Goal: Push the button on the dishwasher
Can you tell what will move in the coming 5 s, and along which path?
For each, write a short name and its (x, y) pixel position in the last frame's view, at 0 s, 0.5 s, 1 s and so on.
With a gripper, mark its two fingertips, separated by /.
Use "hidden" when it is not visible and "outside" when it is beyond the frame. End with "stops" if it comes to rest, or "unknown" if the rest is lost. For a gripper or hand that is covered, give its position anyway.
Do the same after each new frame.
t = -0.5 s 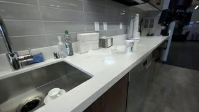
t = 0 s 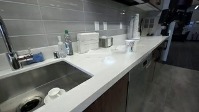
gripper: (177, 35)/(163, 35) (177, 35)/(163, 35) (177, 36)/(163, 36) (168, 45)/(160, 44) (160, 60)/(158, 60) (157, 68)/(157, 68) (156, 69)/(156, 69) (154, 67)/(154, 67) (149, 68)/(149, 68) (145, 70)/(145, 70) (142, 70)/(142, 70)

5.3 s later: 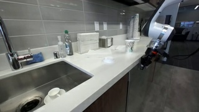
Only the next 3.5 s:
gripper: (141, 70)/(141, 70) (140, 70)/(140, 70) (140, 70)/(140, 70) (140, 70)/(140, 70) (150, 72)/(150, 72) (163, 62)/(160, 60) (171, 45)/(163, 41) (167, 34)/(155, 32)

